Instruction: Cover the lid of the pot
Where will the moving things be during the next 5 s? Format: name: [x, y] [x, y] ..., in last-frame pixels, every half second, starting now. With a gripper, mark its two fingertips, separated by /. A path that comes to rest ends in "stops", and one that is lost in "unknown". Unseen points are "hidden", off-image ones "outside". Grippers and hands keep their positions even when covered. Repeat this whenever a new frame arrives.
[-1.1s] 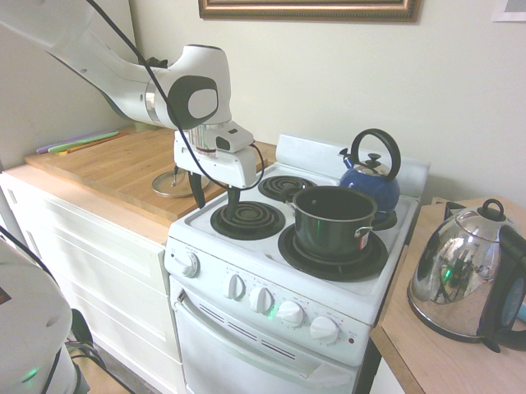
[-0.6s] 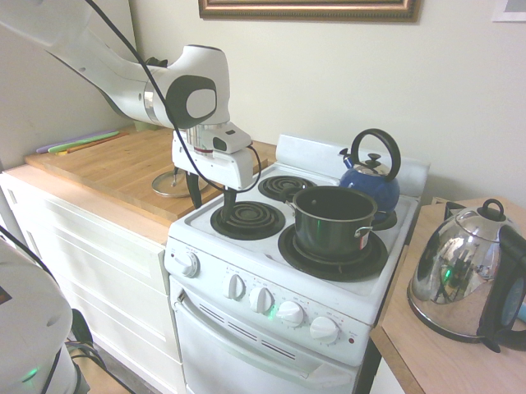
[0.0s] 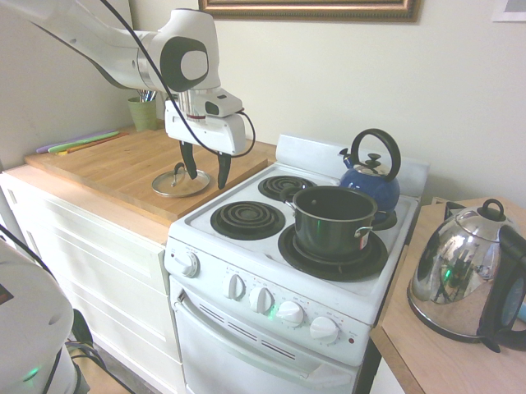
glass pot lid: [181, 181] [181, 181] [181, 181] [181, 181] [181, 181] [181, 181] [181, 181] [183, 180] [194, 173] [222, 156] [262, 140]
robot gripper: [194, 179]/[221, 189] [177, 163]/[204, 171] [166, 156]/[193, 162] [165, 163]/[192, 167] [164, 166]/[189, 170] [166, 169]/[185, 172] [172, 172]/[181, 174] [178, 172]/[184, 173] [190, 164]/[196, 166] [218, 146]/[225, 148] [258, 127]/[266, 130]

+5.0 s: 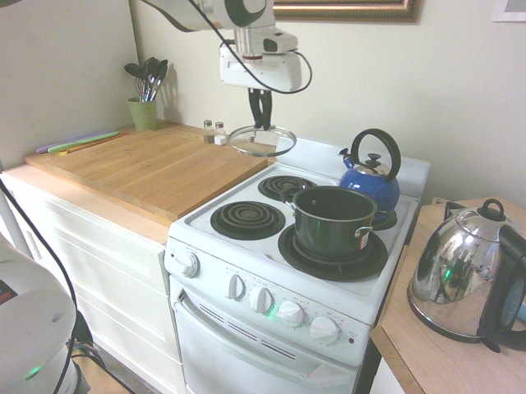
glass pot lid: [262, 140] [305, 146] [334, 164] [328, 192] [331, 195] [334, 196] [334, 198] stops
robot gripper: [258, 127]/[266, 130] [302, 133]/[311, 135] [330, 150]/[340, 154] [324, 176]/[334, 180] [327, 180]/[337, 183] [329, 182]/[339, 185] [329, 185]/[339, 187] [329, 187]/[339, 190] [329, 188]/[339, 190] [328, 185]/[342, 188] [328, 181]/[345, 185]

